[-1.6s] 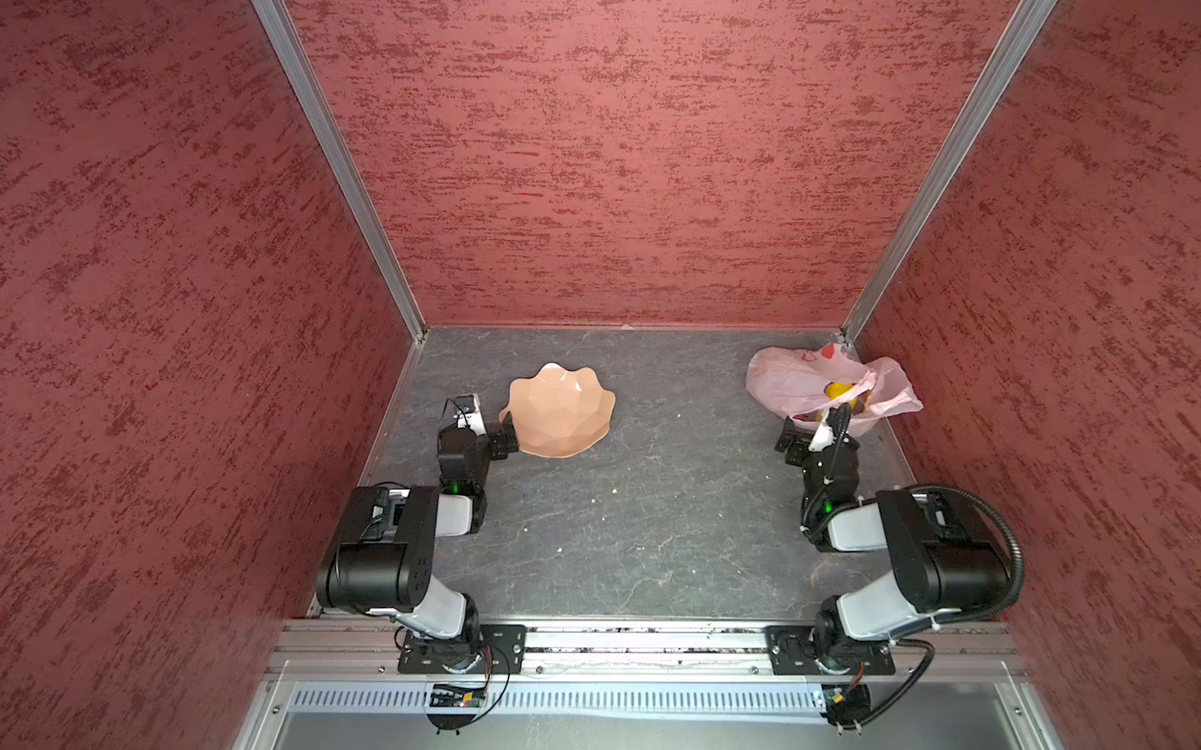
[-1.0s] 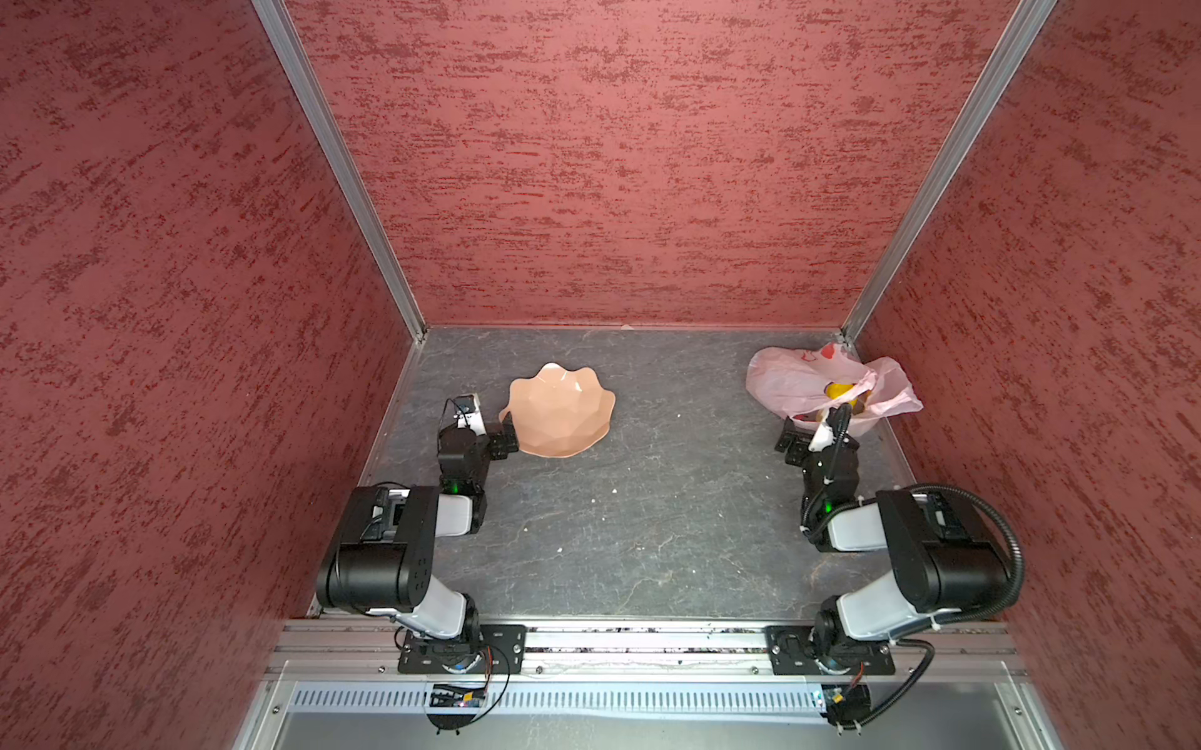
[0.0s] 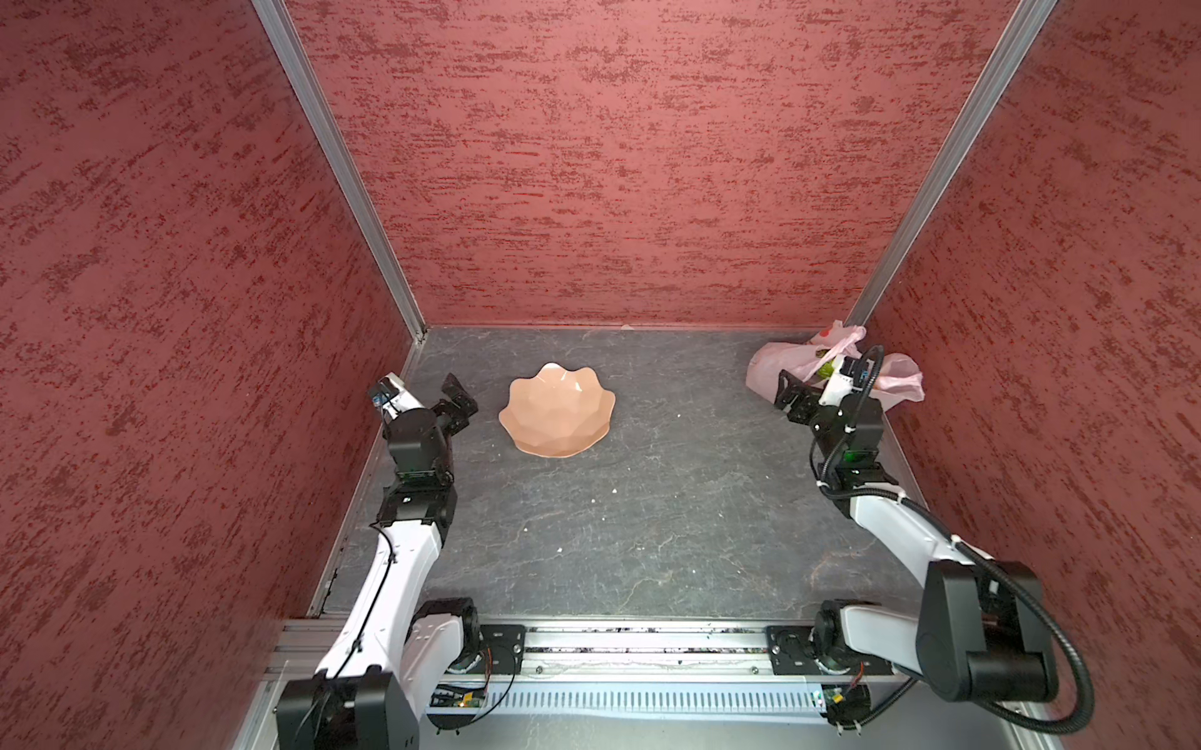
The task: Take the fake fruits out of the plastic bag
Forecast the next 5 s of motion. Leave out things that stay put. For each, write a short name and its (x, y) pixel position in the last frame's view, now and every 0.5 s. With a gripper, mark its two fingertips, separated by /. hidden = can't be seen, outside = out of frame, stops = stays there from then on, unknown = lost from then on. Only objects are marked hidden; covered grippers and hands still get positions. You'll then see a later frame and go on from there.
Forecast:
peach scalloped bowl: (559, 411) (559, 411) (559, 411) (559, 411) (559, 411) (578, 418) (655, 454) (739, 509) (757, 527) stops
robot's left gripper: (411, 404)/(452, 377) (446, 444)/(481, 413) (452, 452)/(486, 418) (478, 461)/(510, 429) (500, 460)/(523, 437) (540, 438)/(540, 438) (612, 470)/(612, 470) (686, 501)/(686, 501) (703, 514)/(703, 514) (704, 506)/(713, 505) (690, 494)/(710, 494)
robot's right gripper: (782, 373)/(825, 382) (730, 393)/(768, 400) (783, 416)/(822, 440) (791, 393)/(840, 418) (790, 377)/(843, 397) (772, 361)/(824, 378) (741, 339)/(788, 350) (753, 332)/(801, 343) (768, 342)/(817, 355) (802, 363)/(852, 383) (811, 412)/(854, 441)

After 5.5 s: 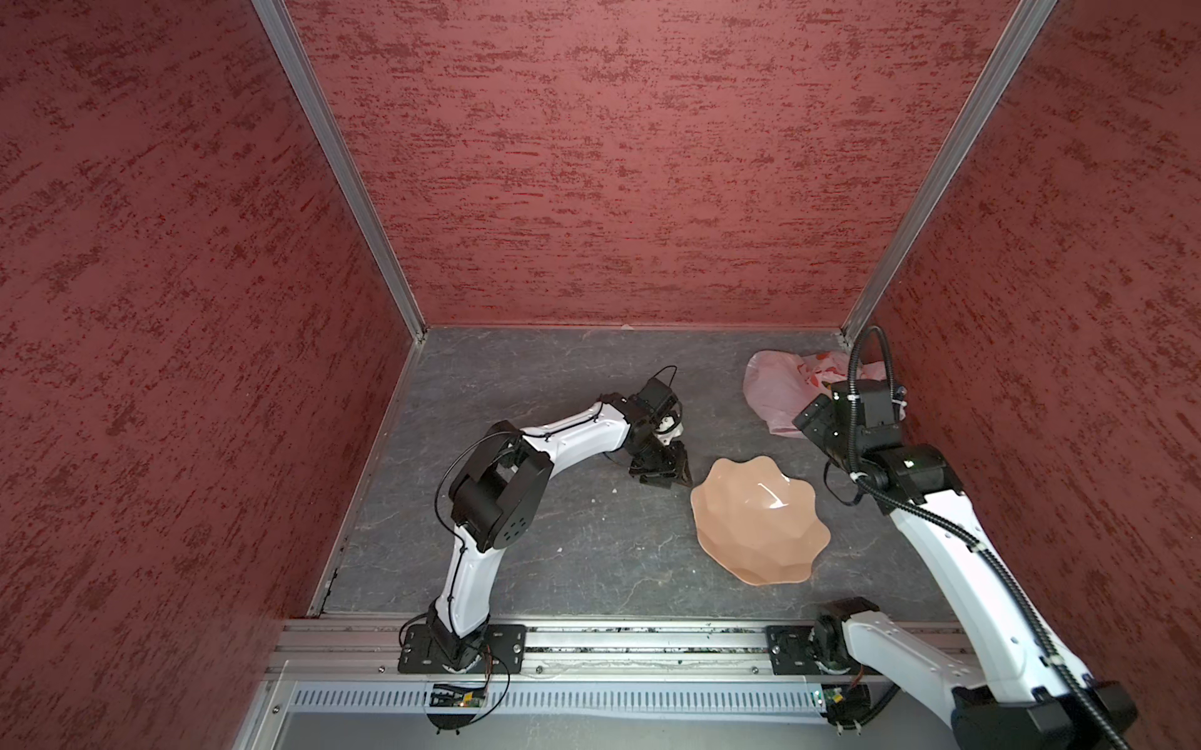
pink plastic bag: (818, 394) (818, 394) (816, 390) (761, 386) (719, 396) (699, 394) (697, 389) (696, 391) (693, 390) (658, 385) (602, 405)
beige round fruit: hidden hidden hidden hidden hidden (720, 411) (719, 411) (719, 411) (723, 413) (691, 414) (614, 424)
red fruit: hidden hidden hidden hidden hidden (708, 391) (708, 390) (708, 390) (707, 390) (667, 388) (591, 411)
robot's left gripper: (673, 484)/(691, 483) (641, 462)/(659, 458) (601, 448)/(623, 439) (581, 436)/(601, 423) (599, 417)/(620, 409) (623, 398)/(646, 397) (647, 373)/(651, 373) (649, 382)/(649, 382) (648, 375)/(648, 375) (598, 362)/(598, 362) (540, 391)/(540, 391)
robot's right gripper: (808, 409)/(845, 439) (806, 395)/(821, 407) (737, 317)/(738, 317) (634, 328)/(634, 328) (600, 347)/(615, 345) (664, 382)/(694, 382) (738, 400)/(774, 408) (745, 406)/(785, 421) (744, 390)/(749, 393) (690, 357)/(691, 357) (621, 380)/(622, 380)

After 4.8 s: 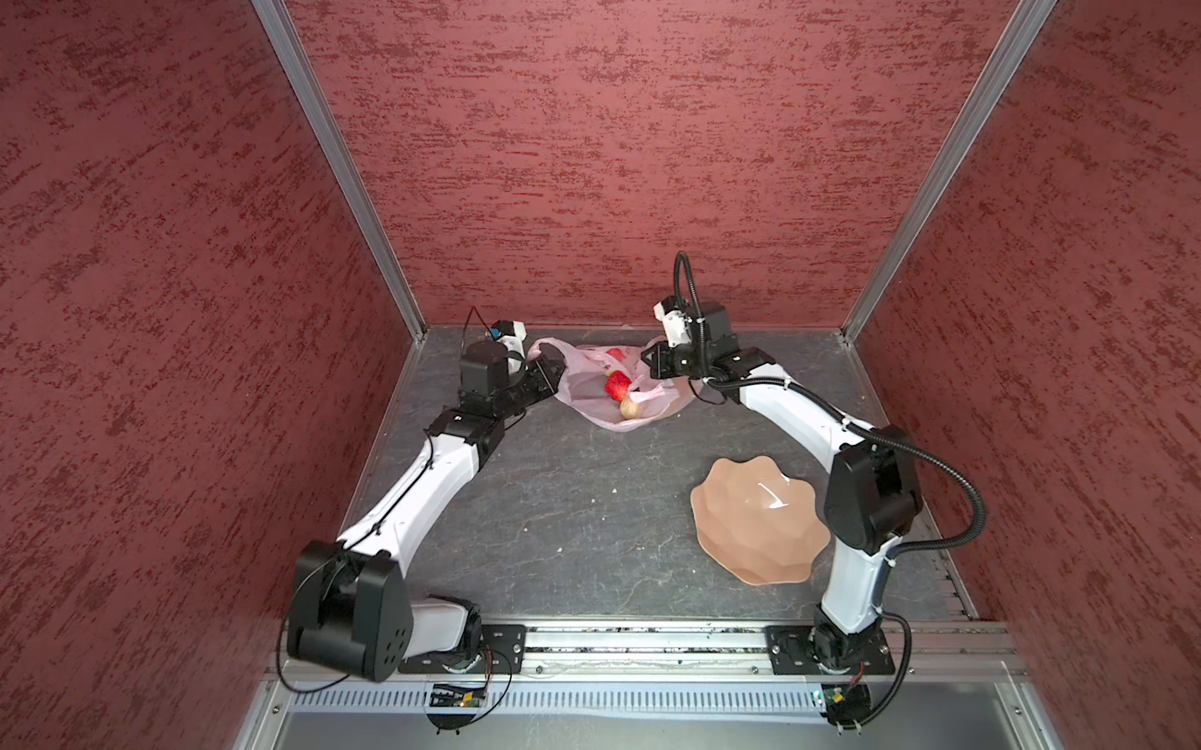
peach scalloped bowl: (760, 519) (760, 519) (760, 519) (760, 519) (760, 519) (760, 519) (751, 510) (720, 474) (714, 464) stops
pink plastic bag: (617, 382) (578, 439) (578, 461) stops
beige round fruit: (632, 405) (585, 454) (587, 469) stops
red fruit: (617, 386) (552, 448) (557, 463) stops
robot's left gripper: (563, 363)/(563, 363) (530, 449)/(530, 449) (517, 496)/(525, 492) (511, 480)/(530, 472) (512, 476)/(533, 468) (513, 475)/(535, 467) (511, 472)/(533, 464) (506, 468)/(530, 459) (500, 462)/(525, 453) (495, 462)/(533, 450) (507, 465)/(549, 460)
robot's right gripper: (642, 355)/(643, 355) (628, 421)/(629, 420) (654, 436)/(679, 429) (735, 462)/(768, 472) (786, 520)/(820, 544) (790, 535)/(826, 566) (769, 531)/(800, 561) (756, 492)/(770, 505) (769, 471)/(776, 477) (772, 452)/(791, 468) (764, 419)/(786, 429)

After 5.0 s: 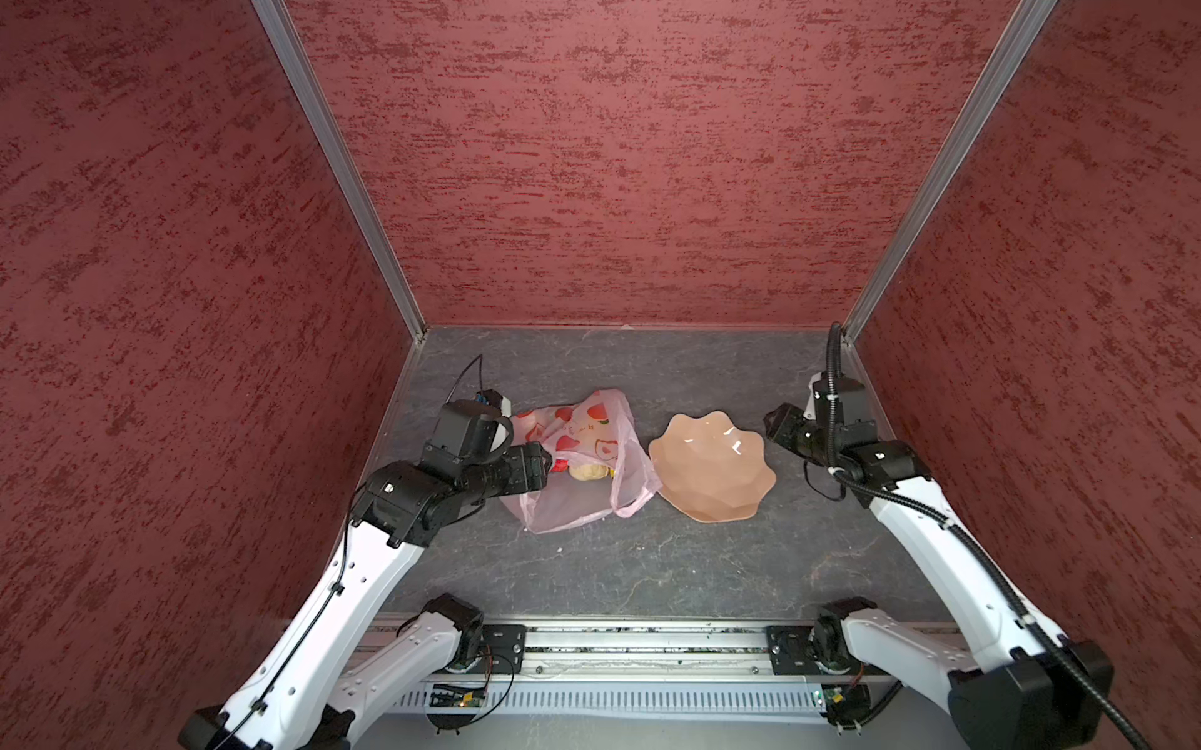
robot's left gripper: (507, 465)/(549, 460) (524, 487)/(526, 487) (509, 496)/(509, 496) (506, 475)/(506, 475) (504, 477)/(504, 477) (511, 473)/(511, 473) (501, 466)/(501, 466) (499, 481)/(499, 481) (521, 496)/(521, 496) (533, 484)/(534, 484) (543, 487)/(544, 486)
robot's right gripper: (764, 419)/(786, 429) (632, 399)/(647, 396) (544, 471)/(556, 465) (552, 493)/(563, 488) (557, 471)/(570, 465) (562, 496)/(574, 486) (563, 510)/(570, 503) (552, 495)/(562, 487) (561, 457)/(584, 444) (570, 445)/(600, 430) (578, 448)/(608, 434)

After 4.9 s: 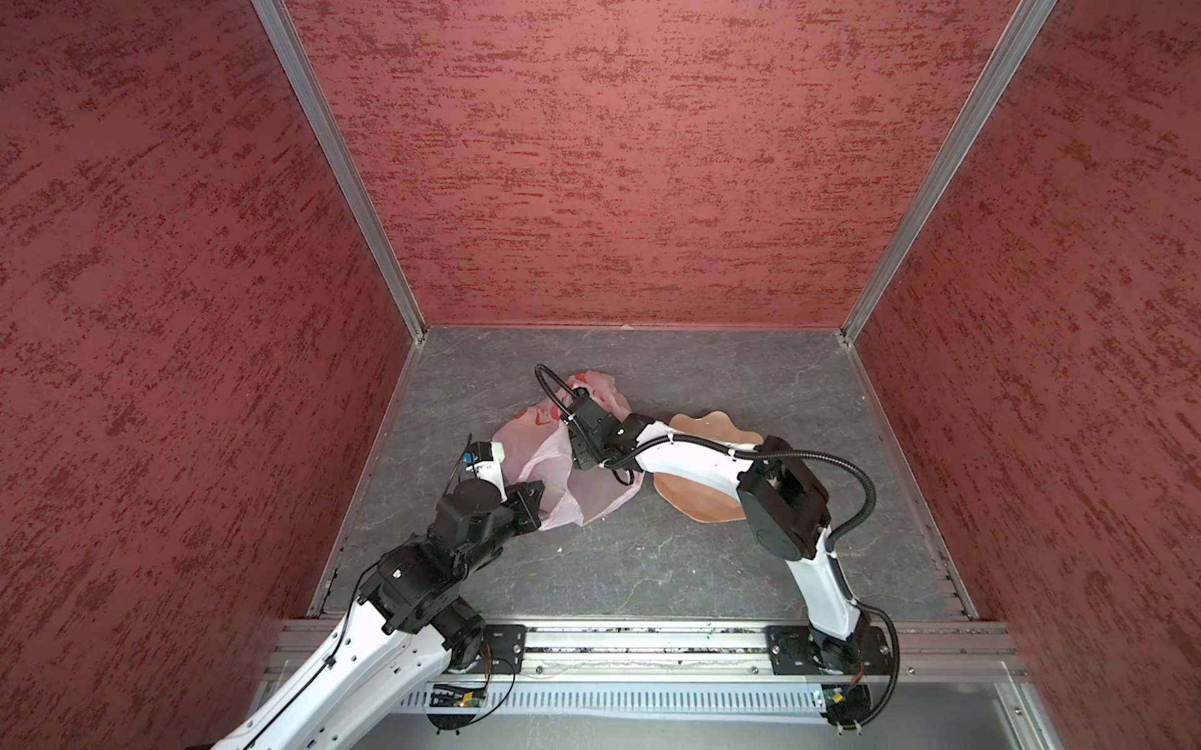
beige round fruit: hidden hidden hidden hidden hidden (587, 450) (577, 425) (591, 382) (668, 371) hidden hidden
robot's left gripper: (542, 485)/(543, 485) (546, 486)/(547, 486) (548, 486)/(549, 485) (541, 496)/(542, 496) (530, 498)/(531, 498) (524, 478)/(525, 478) stops
robot's right gripper: (577, 447)/(607, 433) (582, 453)/(613, 440) (584, 451)/(611, 441) (586, 454)/(612, 444) (580, 458)/(606, 445) (578, 450)/(604, 437) (573, 428)/(600, 415) (564, 382)/(592, 369) (664, 368)/(693, 366) (685, 420)/(713, 419) (683, 443)/(710, 444)

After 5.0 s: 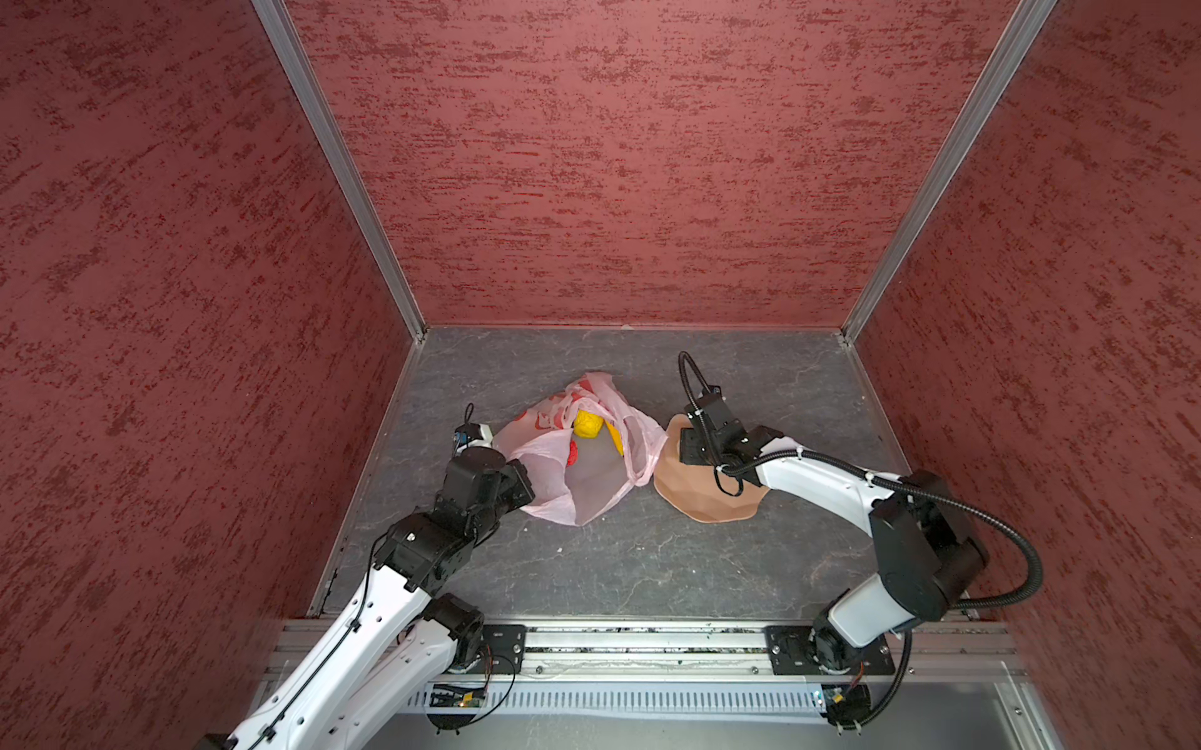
robot's left gripper: (523, 469)/(524, 468) (523, 470)/(525, 469) (523, 470)/(524, 470) (522, 471)/(524, 470) (521, 470)/(522, 470) (516, 474)/(517, 474) (505, 494)/(506, 493) (500, 498)/(501, 498) (489, 489)/(489, 488) (484, 489)/(485, 488) (478, 503)/(479, 502)
robot's right gripper: (683, 442)/(710, 443) (691, 462)/(719, 464) (691, 463)/(719, 465) (687, 463)/(719, 466) (684, 463)/(718, 465) (689, 436)/(722, 439) (639, 397)/(666, 390) (568, 460)/(582, 453) (563, 490)/(574, 483) (552, 491)/(565, 482) (543, 469)/(568, 454)

